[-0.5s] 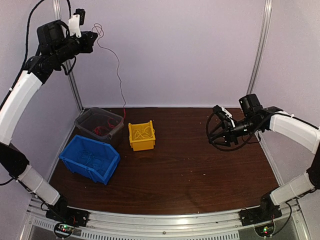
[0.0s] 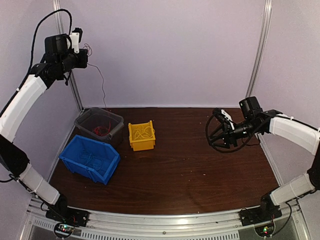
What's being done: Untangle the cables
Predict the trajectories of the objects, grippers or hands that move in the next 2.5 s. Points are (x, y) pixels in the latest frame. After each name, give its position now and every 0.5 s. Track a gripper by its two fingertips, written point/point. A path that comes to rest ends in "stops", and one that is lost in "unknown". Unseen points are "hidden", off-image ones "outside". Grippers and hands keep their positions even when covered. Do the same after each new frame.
thin red cable: (102, 86) (104, 106) (104, 117) (103, 126) (101, 129) (101, 130)
robot's left gripper: (85, 55)/(85, 55) (89, 90)/(89, 90) (97, 111)/(97, 111) (95, 122)/(97, 122) (86, 106)/(102, 105) (79, 92)/(96, 93)
robot's right gripper: (209, 144)/(210, 137) (210, 144)/(211, 137) (211, 144)/(213, 138) (211, 144)/(213, 138) (217, 135)/(220, 128) (243, 87)/(261, 85)

